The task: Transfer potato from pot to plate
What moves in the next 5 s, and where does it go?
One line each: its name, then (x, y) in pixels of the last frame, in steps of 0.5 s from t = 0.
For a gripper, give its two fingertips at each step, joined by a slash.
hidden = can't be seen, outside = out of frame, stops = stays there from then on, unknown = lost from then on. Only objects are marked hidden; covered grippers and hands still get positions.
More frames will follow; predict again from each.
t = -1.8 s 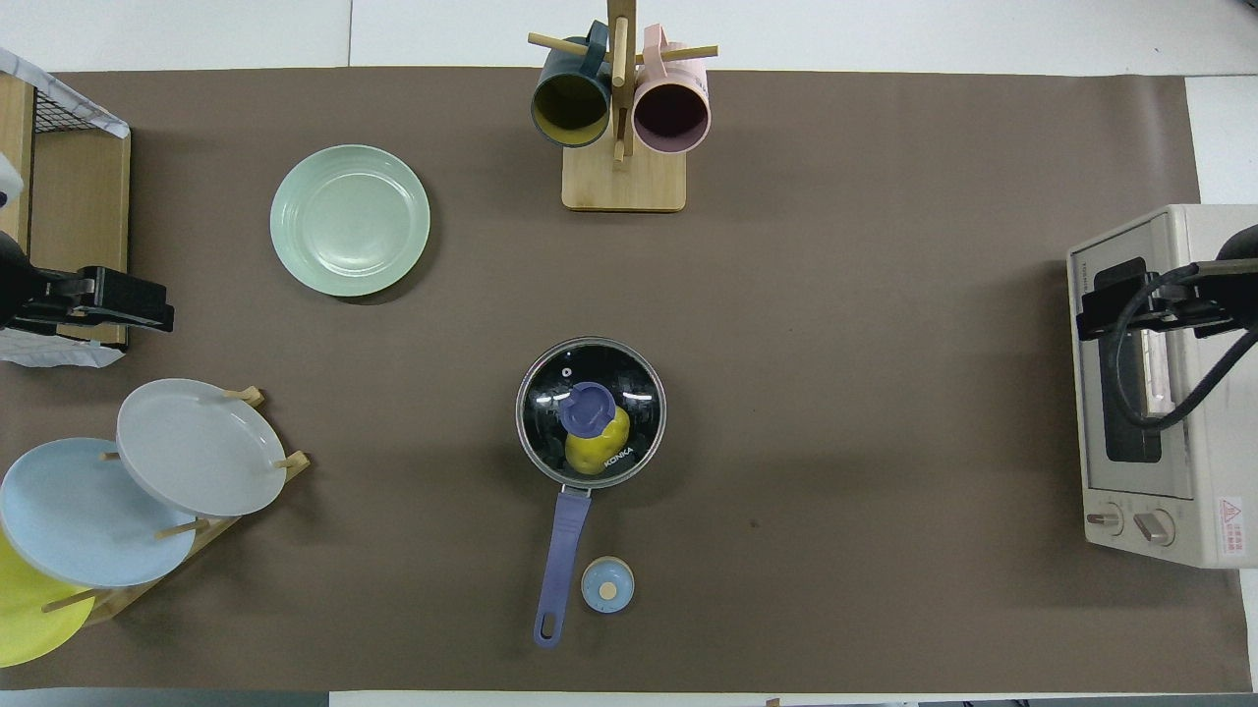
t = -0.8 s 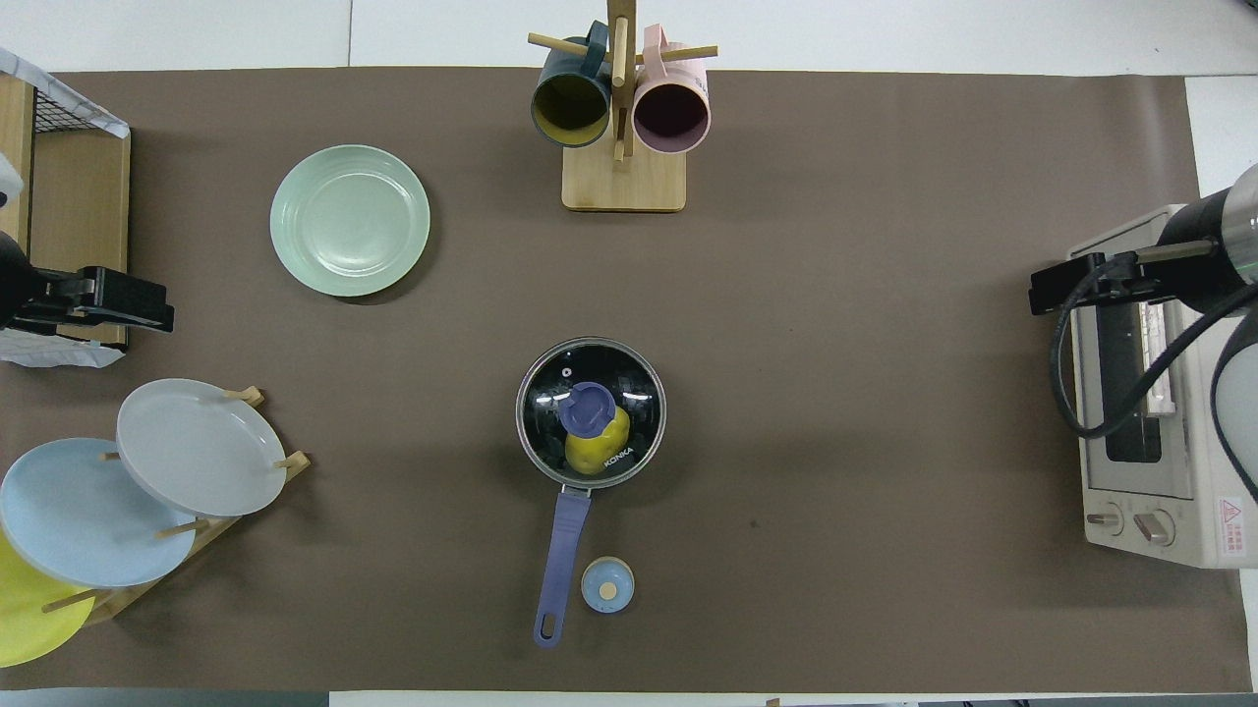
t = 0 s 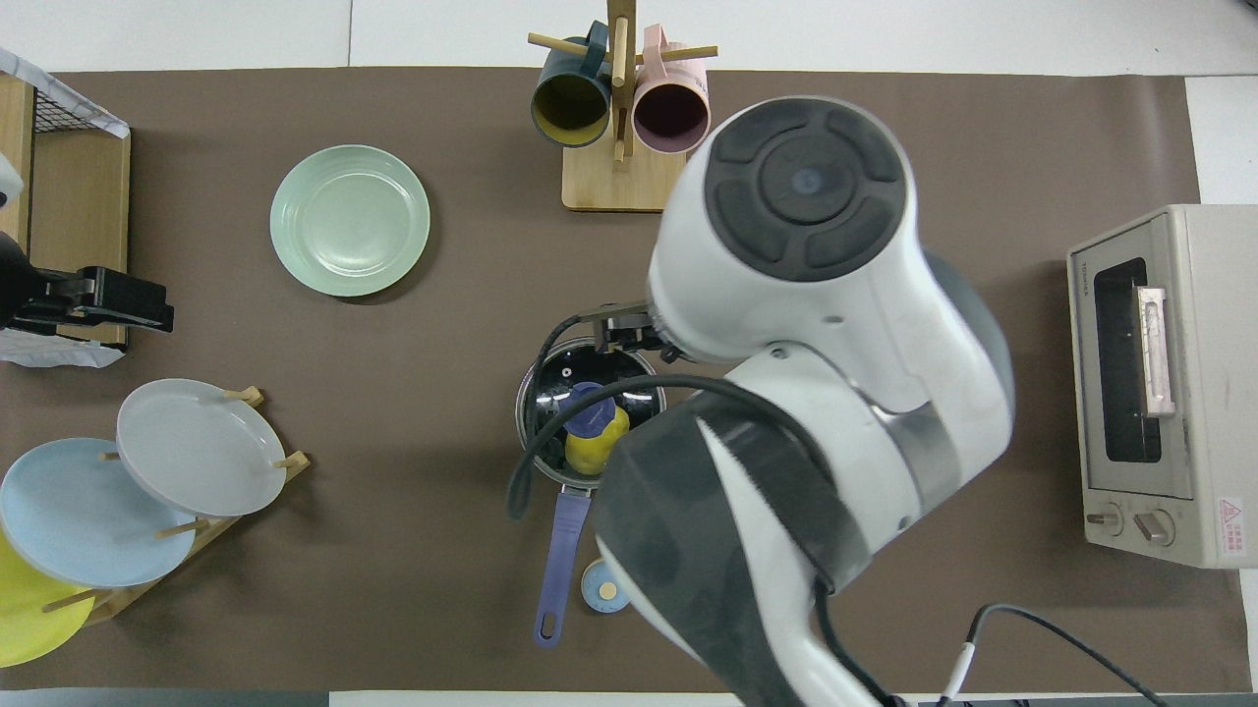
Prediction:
glass lid with blue knob: (590, 410) (590, 410) (590, 410) (590, 410) (590, 410) (590, 410) (590, 410) (590, 410) (594, 399) (684, 335) (872, 275)
robot's right gripper: (736, 327)/(635, 339) (655, 361)/(565, 377) (638, 393)/(556, 413) (637, 393)/(559, 411) (624, 398)/(549, 417) (622, 397)/(551, 415) (619, 389)/(549, 406) (610, 392)/(558, 405) (612, 391)/(559, 404) (678, 320)/(621, 333) (926, 236)/(873, 252)

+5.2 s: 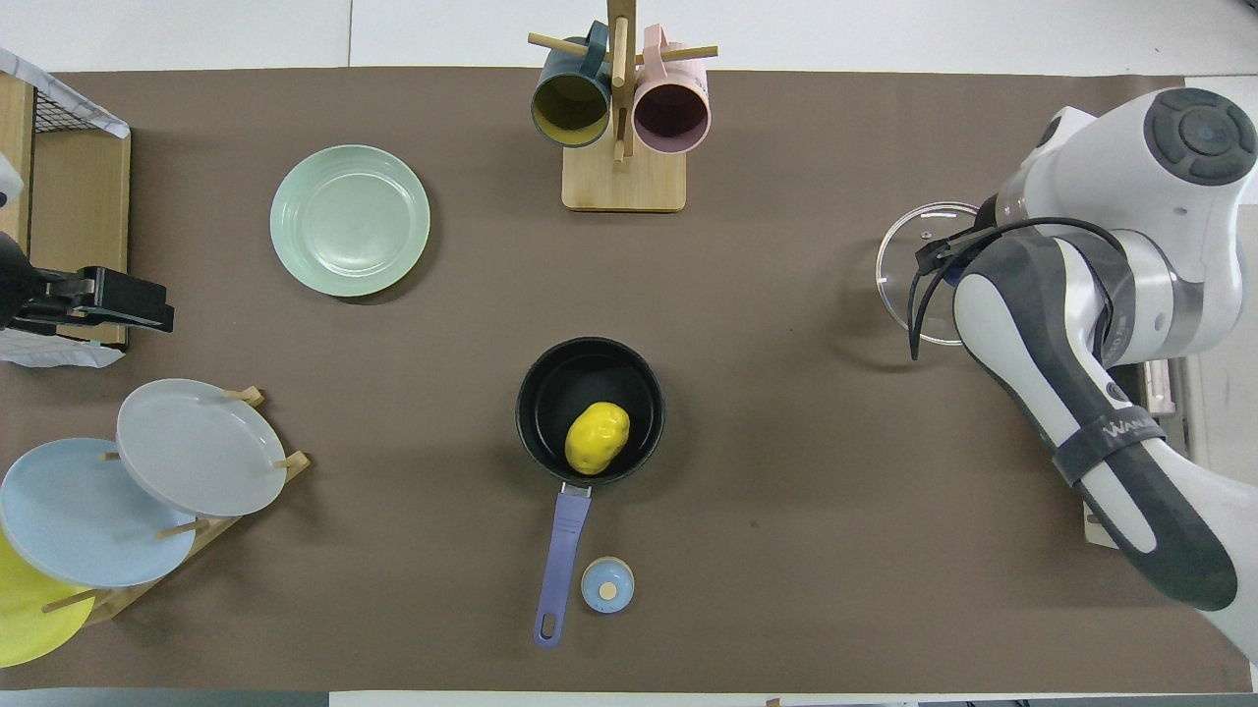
glass lid with blue knob: (947, 273) (951, 304) stops
robot's left gripper: (159, 317)/(48, 321) (159, 317)/(48, 321) (159, 317)/(48, 321) (159, 317)/(48, 321) (189, 323)/(81, 325) (279, 342)/(174, 347) (367, 374)/(262, 386) (425, 400)/(328, 415) (524, 389)/(436, 408) (599, 382)/(523, 408) (629, 418)/(557, 444)
robot's right gripper: (977, 249)/(927, 263) (978, 283)/(931, 295) (983, 282)/(920, 298) (1046, 248)/(963, 267) (1129, 305)/(1026, 325) (1181, 344)/(1072, 360) (1175, 348)/(1068, 360) (1196, 346)/(1086, 351) (1225, 342)/(1116, 342) stops

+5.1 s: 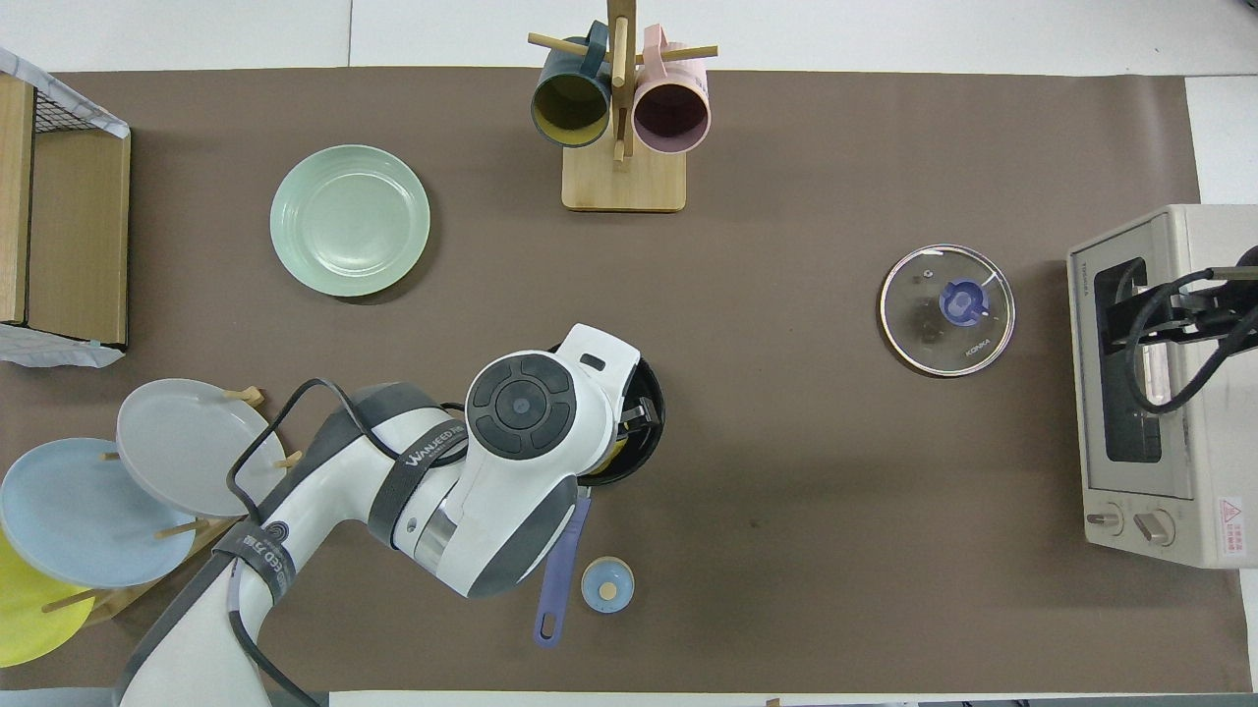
yellow potato: (596, 436) hidden hidden hidden hidden hidden hidden (556, 397) (482, 329) (394, 274) (342, 250)
robot's left gripper: (629, 421)/(558, 447) (637, 431)/(570, 457) (636, 431)/(570, 456) (632, 433)/(580, 453) (629, 435)/(584, 451) (627, 430)/(583, 447) (627, 417)/(581, 434) (586, 391)/(535, 411) (510, 332)/(456, 350) (402, 267)/(349, 281) (362, 251)/(313, 262)

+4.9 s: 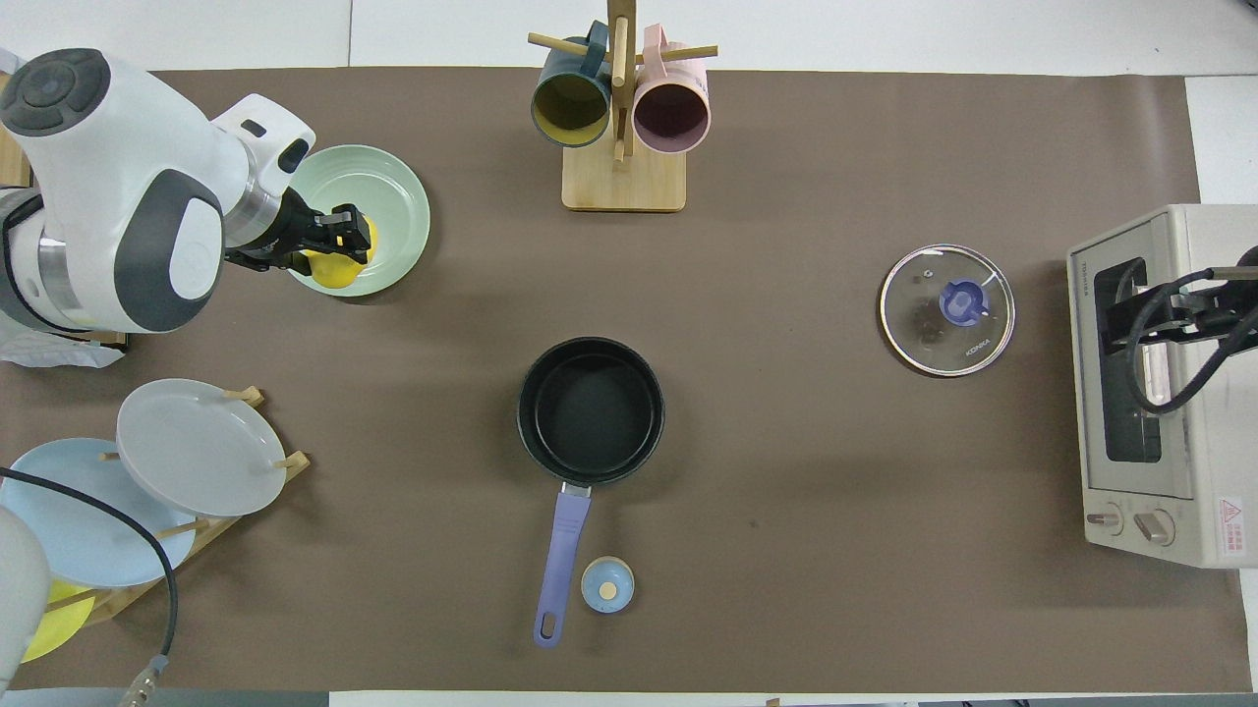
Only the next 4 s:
robot's left gripper: (358, 252)/(308, 263) (371, 248)/(325, 257) (370, 243)/(324, 253) (376, 239)/(307, 252) (333, 224)/(255, 240) (199, 213)/(106, 235) (139, 293)/(31, 312) (139, 300)/(31, 319) (127, 297)/(14, 315)

